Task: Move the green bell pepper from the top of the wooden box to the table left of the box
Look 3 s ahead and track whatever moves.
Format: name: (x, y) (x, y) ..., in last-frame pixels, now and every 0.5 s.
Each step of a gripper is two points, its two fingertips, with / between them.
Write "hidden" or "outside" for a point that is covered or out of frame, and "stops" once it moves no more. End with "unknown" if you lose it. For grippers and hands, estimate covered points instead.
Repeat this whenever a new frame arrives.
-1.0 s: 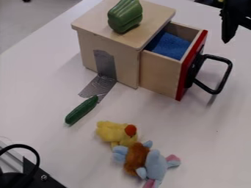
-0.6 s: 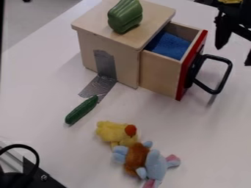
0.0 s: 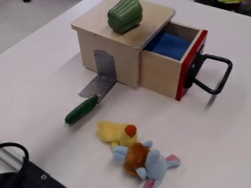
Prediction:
green bell pepper: (125, 16) (125, 16) (125, 16) (125, 16) (112, 31) (76, 68) (54, 90)
black robot gripper: outside outside (104, 6)/(129, 17) (104, 19)/(128, 31) (91, 38)/(112, 49) (54, 78)/(76, 89) (32, 102)/(54, 113)

